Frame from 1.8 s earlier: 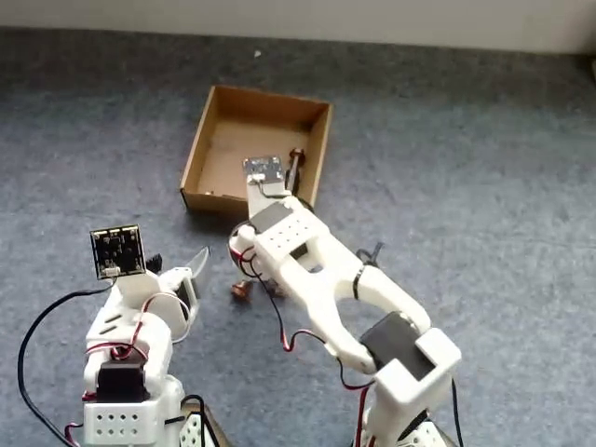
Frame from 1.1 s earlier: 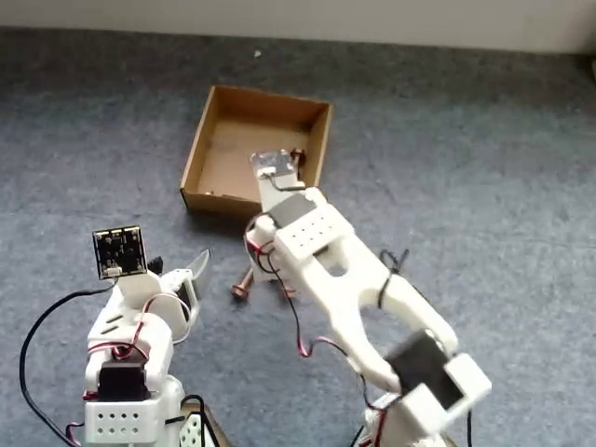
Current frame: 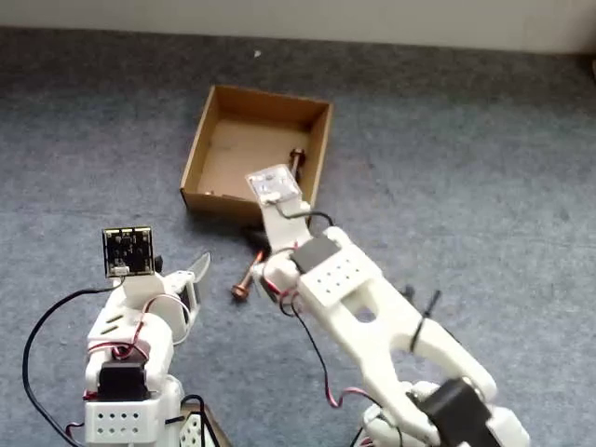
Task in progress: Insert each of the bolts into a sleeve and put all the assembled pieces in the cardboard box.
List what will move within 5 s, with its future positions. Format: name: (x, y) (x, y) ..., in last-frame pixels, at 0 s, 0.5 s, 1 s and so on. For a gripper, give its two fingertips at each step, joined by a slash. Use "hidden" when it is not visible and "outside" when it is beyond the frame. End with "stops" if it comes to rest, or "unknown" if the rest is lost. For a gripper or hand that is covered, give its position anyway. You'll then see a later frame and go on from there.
black sleeve: hidden hidden hidden hidden hidden (428, 239) (448, 243) (461, 246) stops
left gripper: (158, 257)/(210, 251) (158, 257)/(210, 251) (158, 257)/(210, 251) (158, 257)/(210, 251) (161, 256)/(211, 252) (176, 253)/(218, 255) (215, 251)/(242, 273) (249, 246)/(264, 278) (267, 236)/(277, 268) (283, 227)/(288, 260) (286, 225)/(290, 256)
right gripper: (275, 265)/(300, 257) (267, 266)/(288, 259) (259, 267)/(277, 261) (280, 270)/(298, 264) (311, 268)/(330, 264) (383, 246)/(404, 250) (431, 238)/(454, 248) (444, 238)/(467, 250) stops

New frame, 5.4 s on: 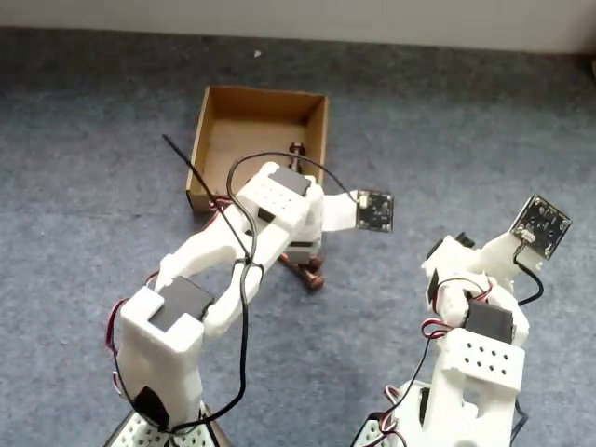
copper bolt: (298, 267) (273, 286) (268, 290) stops
copper bolt: (297, 250) hidden hidden hidden hidden (231, 221) (231, 220) (230, 219) (228, 215) stops
black sleeve: (461, 246) (461, 246) (461, 246) (451, 240) (434, 231) (371, 233) (317, 239) (279, 244) (252, 250) (247, 250) (245, 251)
left gripper: (285, 229)/(289, 262) (292, 246)/(293, 263) (295, 245)/(296, 258) (284, 238)/(288, 250) (264, 232)/(273, 240) (231, 218)/(248, 223) (221, 212)/(241, 216) (220, 211)/(241, 214) stops
right gripper: (444, 238)/(467, 250) (444, 238)/(467, 250) (444, 238)/(467, 250) (434, 234)/(457, 246) (417, 228)/(441, 239) (355, 236)/(380, 238) (303, 246)/(327, 239) (268, 255)/(289, 239) (243, 264)/(261, 241) (235, 272)/(253, 249) (234, 276)/(251, 253)

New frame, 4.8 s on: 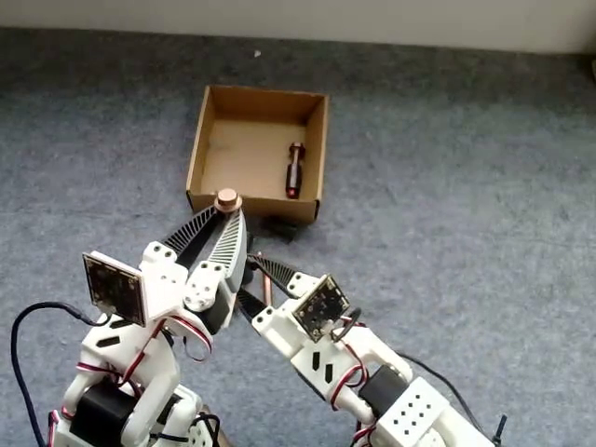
copper bolt: (229, 212) (237, 217) (250, 233) (274, 247) (310, 238) (314, 238) (301, 200) (287, 170) (279, 173) (271, 182) (264, 191)
black sleeve: (244, 250) (248, 252) (255, 256) (274, 254) (310, 245) (313, 243) (301, 202) (287, 168) (278, 169) (268, 180) (258, 190)
left gripper: (217, 207)/(239, 209) (225, 210)/(248, 213) (238, 221)/(268, 231) (241, 232)/(280, 252) (216, 234)/(235, 242) (198, 251)/(214, 257) (191, 258)/(205, 264) (191, 258)/(205, 264) (183, 257)/(197, 262) (171, 256)/(184, 260) (158, 255)/(171, 258)
right gripper: (231, 277)/(249, 254) (238, 274)/(255, 251) (248, 271)/(266, 247) (267, 261)/(287, 242) (296, 244)/(321, 237) (300, 245)/(325, 240) (287, 208)/(312, 204) (275, 174)/(298, 172) (265, 187)/(289, 184) (251, 219)/(279, 211) (237, 251)/(268, 238)

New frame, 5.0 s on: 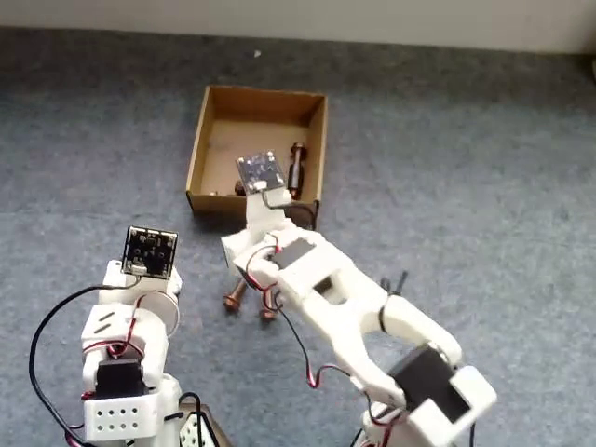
black sleeve: hidden hidden hidden hidden hidden hidden hidden (331, 268) (356, 248) (374, 234) (374, 234)
left gripper: (158, 255)/(171, 258) (158, 255)/(171, 258) (158, 255)/(171, 258) (158, 255)/(171, 258) (160, 255)/(173, 258) (160, 255)/(173, 258) (163, 256)/(176, 259) (178, 258)/(192, 263) (206, 255)/(220, 261) (234, 253)/(249, 258) (240, 254)/(255, 259)
right gripper: (237, 251)/(268, 238) (234, 254)/(256, 244) (236, 240)/(254, 233) (277, 250)/(295, 244) (323, 269)/(342, 266) (326, 290)/(344, 286) (322, 291)/(342, 288) (318, 277)/(341, 274) (342, 247)/(366, 250) (359, 231)/(383, 237) (359, 231)/(384, 237)

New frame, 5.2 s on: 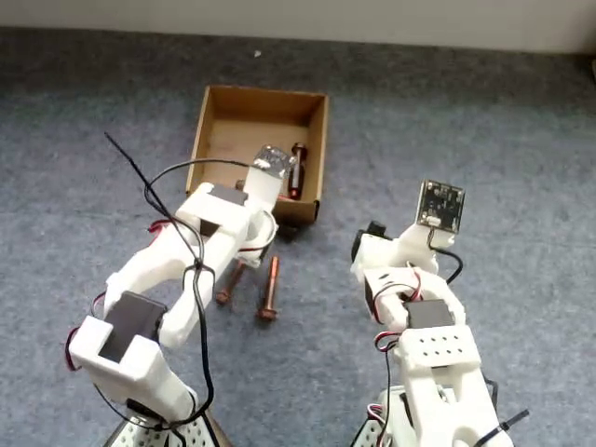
copper bolt: (234, 277) (197, 279) (212, 271) (215, 273) (217, 275) (217, 275) (217, 275) (217, 275) hidden hidden hidden
left gripper: (237, 255)/(251, 260) (188, 254)/(202, 253) (183, 263)/(197, 252) (183, 270)/(210, 244) (183, 272)/(218, 241) (182, 266)/(219, 247) (180, 255)/(216, 247) (190, 249)/(206, 265) (201, 251)/(204, 277) (208, 256)/(210, 276) (215, 261)/(216, 275)

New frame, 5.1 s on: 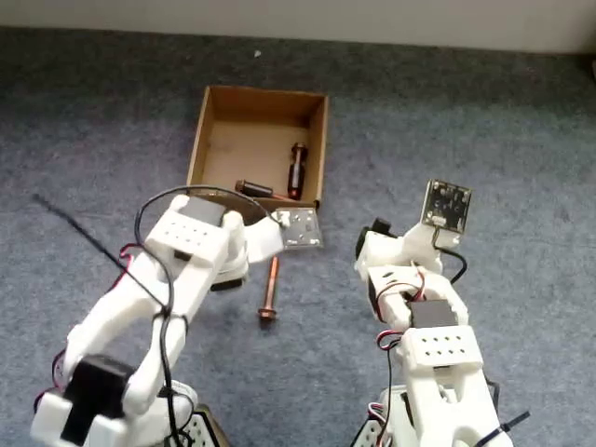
copper bolt: hidden hidden (230, 231) (237, 223) (255, 219) (269, 222) (275, 231) (280, 241) (284, 249) (292, 251) (303, 270)
black sleeve: (379, 231) (371, 232) (348, 241) (319, 251) (291, 252) (278, 256) (279, 257) (281, 256) (284, 255) (292, 257) (303, 277)
left gripper: (216, 262)/(217, 275) (219, 244)/(231, 252) (223, 225)/(239, 229) (224, 214)/(248, 219) (243, 207)/(268, 215) (257, 209)/(283, 218) (262, 215)/(294, 229) (265, 222)/(305, 242) (254, 225)/(301, 247) (192, 221)/(243, 233) (164, 261)/(214, 264)
right gripper: (364, 227)/(388, 236) (356, 230)/(380, 236) (334, 241)/(359, 241) (306, 252)/(328, 246) (278, 258)/(301, 243) (269, 269)/(289, 248) (269, 268)/(290, 246) (272, 264)/(293, 243) (275, 259)/(297, 240) (280, 255)/(305, 243) (292, 277)/(313, 267)

